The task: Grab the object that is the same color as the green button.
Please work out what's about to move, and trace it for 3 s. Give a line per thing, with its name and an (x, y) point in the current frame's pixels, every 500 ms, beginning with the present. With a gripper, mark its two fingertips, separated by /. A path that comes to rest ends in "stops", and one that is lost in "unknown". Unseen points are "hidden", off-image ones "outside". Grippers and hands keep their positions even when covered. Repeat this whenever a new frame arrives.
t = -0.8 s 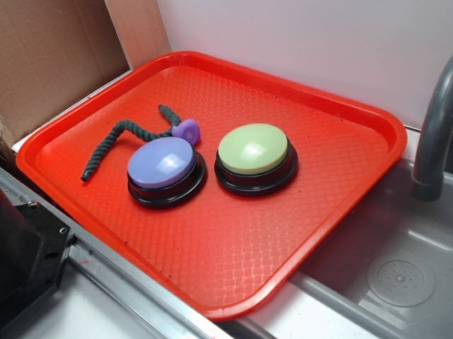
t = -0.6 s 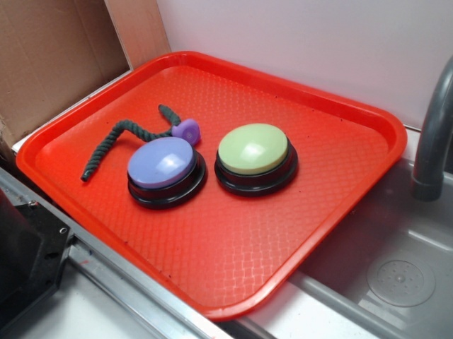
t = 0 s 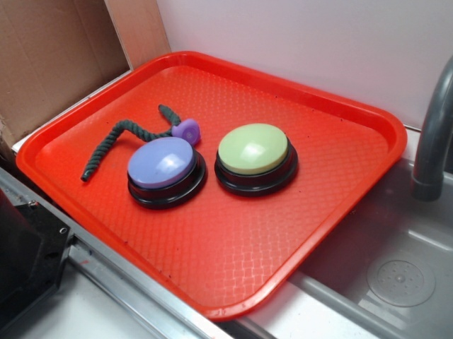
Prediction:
dark green rope: (132, 130) (132, 130) (132, 130) (131, 130) (130, 131) (132, 115) (130, 59)
robot's right gripper: outside (46, 42)/(102, 10) (92, 100)/(137, 72) (108, 136)/(147, 107) (122, 153)/(156, 130) (123, 113)/(141, 103) (114, 22)/(134, 16)

